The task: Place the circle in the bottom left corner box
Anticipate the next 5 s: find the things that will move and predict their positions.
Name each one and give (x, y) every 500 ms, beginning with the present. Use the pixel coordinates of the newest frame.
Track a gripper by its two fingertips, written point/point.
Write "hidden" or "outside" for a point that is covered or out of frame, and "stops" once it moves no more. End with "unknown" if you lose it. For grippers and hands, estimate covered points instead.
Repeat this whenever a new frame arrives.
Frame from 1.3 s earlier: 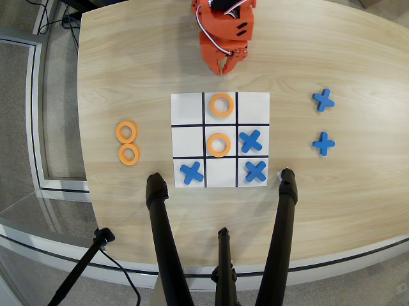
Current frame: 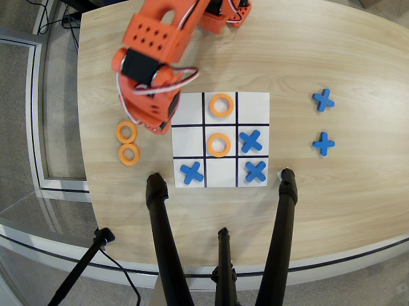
orange ring: (127, 132) (127, 132) hidden hidden hidden hidden hidden hidden hidden (236, 91) (246, 94)
gripper: (150, 123)/(158, 129) (131, 127)/(138, 134) (125, 129)/(133, 137) (128, 129)/(137, 136) (128, 130)/(137, 137) (127, 127)/(136, 133) (136, 102)/(145, 108) (142, 92)/(148, 95) (146, 85)/(148, 86) (212, 95)/(214, 97) (258, 98)/(260, 99)

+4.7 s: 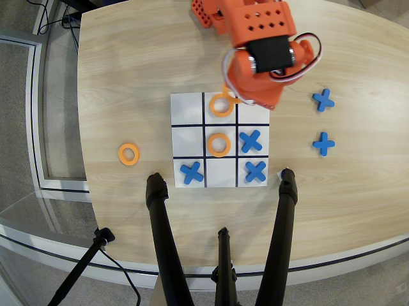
orange ring: (236, 91) (252, 96) (256, 105) stops
gripper: (245, 92)/(248, 93) (260, 98)/(262, 99) (264, 107)/(266, 108) (261, 110)/(262, 111) (258, 103)/(271, 110) (269, 105)/(291, 112) (225, 73)/(243, 73) (202, 71)/(202, 71) (162, 23)/(162, 23) (163, 8)/(163, 8) (163, 9)/(163, 9)

